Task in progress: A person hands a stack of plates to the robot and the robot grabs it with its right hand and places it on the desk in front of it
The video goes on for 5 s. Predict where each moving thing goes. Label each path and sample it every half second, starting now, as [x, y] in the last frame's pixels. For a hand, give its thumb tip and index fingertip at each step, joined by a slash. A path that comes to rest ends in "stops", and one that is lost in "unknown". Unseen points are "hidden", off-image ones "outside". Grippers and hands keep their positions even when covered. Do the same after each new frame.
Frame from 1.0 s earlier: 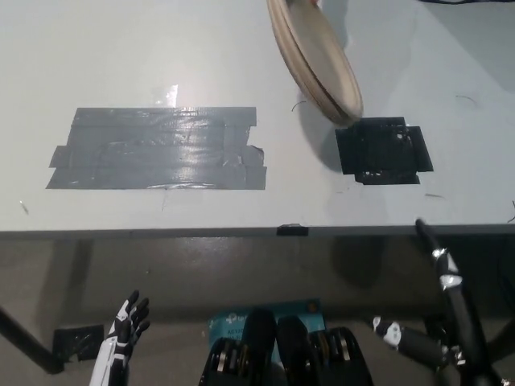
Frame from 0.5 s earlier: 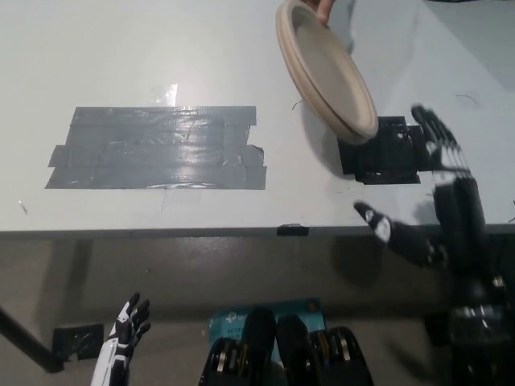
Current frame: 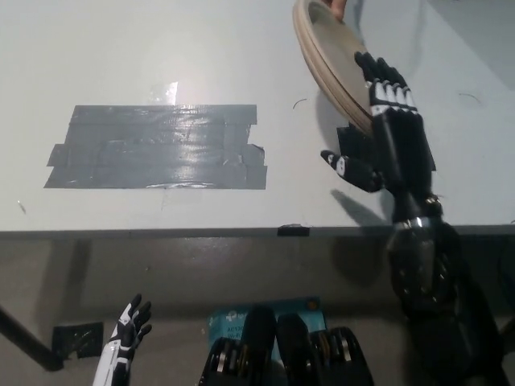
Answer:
stack of beige paper plates: [342, 66] [335, 68] [337, 64] [372, 39] [415, 33] [407, 97] [397, 125] [387, 127] stops
left robot hand: [130, 325]/[139, 295] [130, 324]/[138, 294] [130, 323]/[139, 294] [130, 321]/[139, 290] [130, 318]/[139, 287] [130, 318]/[139, 286] [130, 318]/[138, 286] [130, 321]/[140, 291] [130, 321]/[140, 291] [132, 311]/[142, 280] [135, 300]/[144, 271]
right robot hand: [322, 153]/[357, 54] [317, 125]/[346, 27] [337, 99]/[363, 45] [356, 58]/[381, 45] [377, 45]/[404, 29] [384, 113]/[397, 103] [375, 149]/[379, 138] [355, 166]/[341, 105] [356, 175]/[356, 96] [376, 171]/[393, 80] [412, 217]/[442, 108]
human hand: [338, 20]/[317, 8] [329, 23]/[302, 14] [318, 21]/[294, 17] [320, 26]/[299, 22] outside outside outside outside outside outside outside

